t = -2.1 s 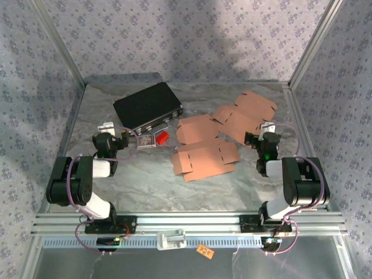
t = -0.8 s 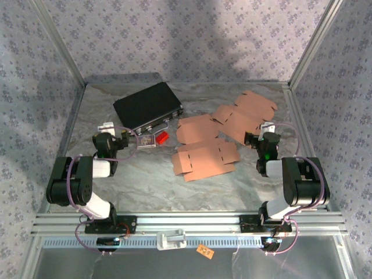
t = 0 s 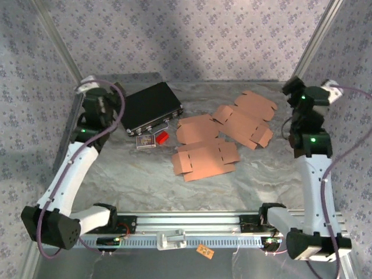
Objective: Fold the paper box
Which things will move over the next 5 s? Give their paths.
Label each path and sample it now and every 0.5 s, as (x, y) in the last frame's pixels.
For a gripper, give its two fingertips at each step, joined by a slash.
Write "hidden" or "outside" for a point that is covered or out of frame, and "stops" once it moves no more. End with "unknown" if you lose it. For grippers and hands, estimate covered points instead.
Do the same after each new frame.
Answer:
brown cardboard box blank: (203, 149) (203, 149) (203, 149) (203, 149) (204, 148) (205, 145) (206, 140) (204, 137) (207, 135) (219, 124) (232, 114)
robot's left gripper: (97, 98)/(115, 87) (164, 148)/(176, 144) (174, 149)/(182, 146) (176, 153)/(183, 150) (177, 156)/(184, 154) (176, 155)/(186, 153) (166, 148)/(180, 144) (168, 166)/(182, 174) (184, 150)/(198, 162) (194, 148)/(196, 149) (196, 131)/(196, 131)
robot's right gripper: (296, 81)/(314, 99) (234, 151)/(245, 163) (234, 158)/(238, 168) (233, 155)/(235, 165) (232, 153)/(235, 162) (235, 152)/(235, 152) (237, 145)/(237, 146) (236, 138)/(236, 138) (236, 138)/(236, 138) (235, 136)/(235, 136) (261, 93)/(264, 109)

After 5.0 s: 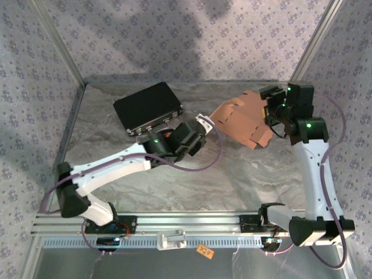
brown cardboard box blank: (232, 114) (216, 124) (207, 147) (207, 149) (207, 153) (206, 153) (209, 152) (209, 151) (208, 151) (208, 149) (209, 146)
robot's left gripper: (196, 131)/(196, 131) (184, 127)/(185, 127) (185, 138)/(185, 138) (187, 140)/(188, 140) (187, 139)/(187, 139) (187, 140)/(187, 140) (191, 138)/(191, 138) (182, 127)/(193, 135) (181, 128)/(192, 123) (189, 133)/(199, 127) (193, 134)/(205, 127)
robot's right gripper: (261, 93)/(263, 109) (272, 91)/(277, 107) (220, 115)/(227, 129) (203, 115)/(208, 125) (204, 122)/(207, 129) (203, 125)/(206, 130) (209, 126)/(209, 127) (211, 125)/(211, 125) (213, 126)/(213, 126) (213, 125)/(213, 126) (215, 124)/(215, 125)

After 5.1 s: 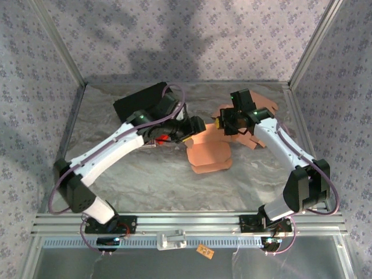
brown cardboard box blank: (209, 146) (205, 142) (203, 131) (208, 145) (207, 149) (206, 153) (205, 155) (205, 155) (204, 152) stops
robot's left gripper: (191, 136)/(203, 129) (199, 132)/(208, 118) (184, 126)/(193, 112) (181, 126)/(191, 112) (179, 124)/(188, 115) (192, 137)/(203, 130) (180, 132)/(189, 125) (154, 148)/(160, 145) (167, 155)/(175, 155) (174, 156)/(182, 158) (177, 158)/(183, 160)
robot's right gripper: (217, 124)/(217, 124) (218, 122)/(218, 122) (219, 123)/(219, 123) (220, 124)/(220, 125) (213, 130)/(213, 130) (212, 130)/(212, 130) (209, 128)/(209, 128) (200, 132)/(200, 132) stops

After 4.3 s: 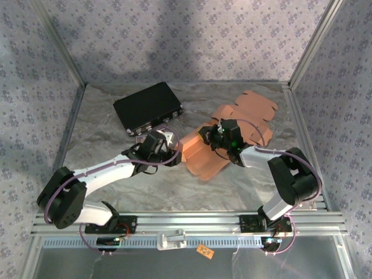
brown cardboard box blank: (205, 151) (205, 151) (206, 152) (206, 151) (205, 151) (205, 152) (203, 152) (200, 149) (197, 147) (197, 143) (198, 140)
robot's left gripper: (172, 155)/(180, 156) (176, 158)/(183, 160) (181, 156)/(186, 158) (181, 155)/(186, 156) (181, 154)/(186, 155) (182, 152)/(186, 153) (181, 150)/(181, 150) (178, 141)/(179, 141) (174, 138)/(174, 138) stops
robot's right gripper: (198, 131)/(198, 131) (199, 131)/(199, 131) (198, 131)/(198, 131) (198, 132)/(198, 132) (197, 134)/(197, 134) (198, 134)/(198, 134) (199, 133)/(199, 133) (212, 112)/(217, 125) (220, 98)/(227, 110) (206, 108)/(215, 116) (200, 114)/(209, 122)

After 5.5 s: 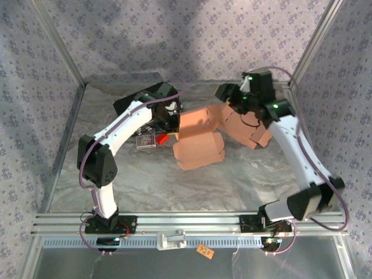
brown cardboard box blank: (199, 136) (201, 130) (201, 127) (201, 127) (201, 127) (201, 127) (200, 128) (200, 129) (202, 129) (205, 128) (206, 130)
robot's left gripper: (175, 133)/(176, 133) (181, 123)/(181, 123) (182, 123)/(182, 123) (182, 123)/(182, 123) (181, 124)/(181, 124) (182, 124)/(182, 124) (182, 124)/(182, 124) (181, 125)/(182, 125) (181, 128)/(181, 128) (183, 126)/(184, 126) (185, 126)/(185, 126)
robot's right gripper: (217, 93)/(227, 101) (235, 94)/(242, 96) (227, 101)/(231, 102) (220, 106)/(225, 106) (218, 108)/(223, 108) (228, 104)/(236, 104) (214, 107)/(220, 106) (208, 111)/(216, 108) (214, 109)/(214, 109) (216, 108)/(218, 107) (220, 107)/(220, 107)

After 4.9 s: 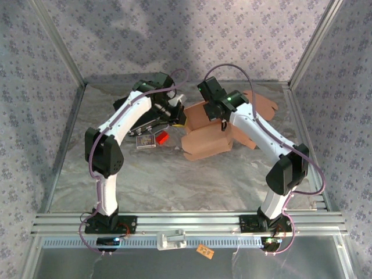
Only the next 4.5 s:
brown cardboard box blank: (206, 130) (206, 131) (206, 133) (206, 139) (204, 158) stops
robot's left gripper: (184, 126)/(185, 126) (185, 126)/(185, 126) (186, 126)/(187, 126) (187, 134)/(187, 134) (187, 152)/(189, 151) (189, 154)/(192, 153) (190, 153)/(190, 153) (187, 153)/(188, 153) (182, 152)/(190, 152) (182, 146)/(190, 146)
robot's right gripper: (219, 107)/(220, 107) (218, 110)/(221, 109) (223, 115)/(224, 115) (223, 124)/(223, 123) (221, 146)/(222, 146) (223, 151)/(223, 151) stops

